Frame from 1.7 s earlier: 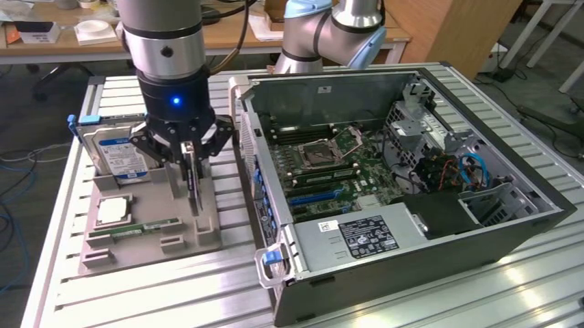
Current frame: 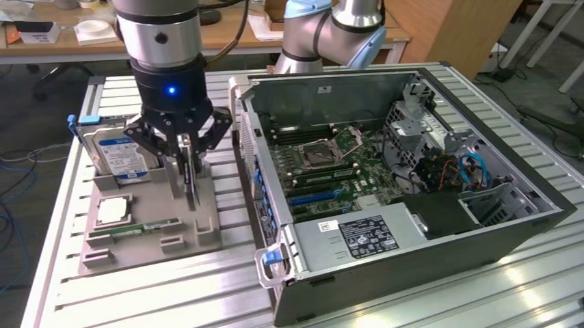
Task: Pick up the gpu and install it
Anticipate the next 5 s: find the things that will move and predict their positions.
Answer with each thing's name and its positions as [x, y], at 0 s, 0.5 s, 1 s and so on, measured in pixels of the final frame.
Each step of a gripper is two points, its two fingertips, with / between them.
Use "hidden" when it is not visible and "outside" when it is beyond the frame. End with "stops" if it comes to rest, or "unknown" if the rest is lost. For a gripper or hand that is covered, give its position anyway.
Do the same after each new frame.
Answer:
graphics card: [190, 169] [188, 166] [188, 164] [187, 161] [187, 159] [186, 157] [185, 154] [184, 152] [184, 149] [183, 146] [182, 144]
gripper: [196, 171]/[185, 173] [196, 168]/[184, 170] [195, 166]/[183, 168] [194, 164]/[182, 166] [194, 162]/[182, 164] [193, 160]/[181, 162] [193, 159]/[180, 160] [192, 156]/[180, 158] [191, 154]/[179, 155] [191, 151]/[178, 153] [190, 148]/[177, 150]

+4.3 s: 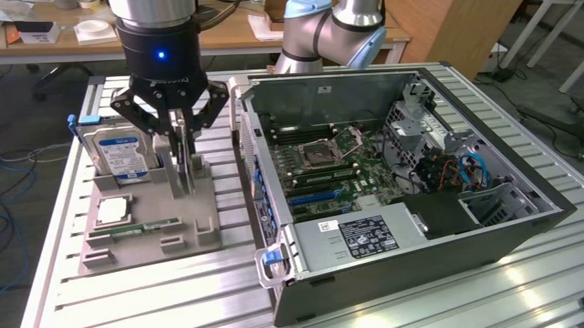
graphics card: [183, 148] [182, 145] [181, 142] [180, 140] [180, 138] [179, 136] [178, 133] [177, 130] [176, 126] [175, 123] [174, 121]
gripper: [191, 152]/[178, 154] [190, 149]/[177, 151] [190, 147]/[177, 149] [189, 145]/[176, 147] [188, 143]/[175, 145] [187, 142]/[174, 144] [186, 139]/[173, 140] [186, 136]/[172, 137] [185, 133]/[171, 135] [184, 131]/[170, 132] [183, 129]/[169, 130]

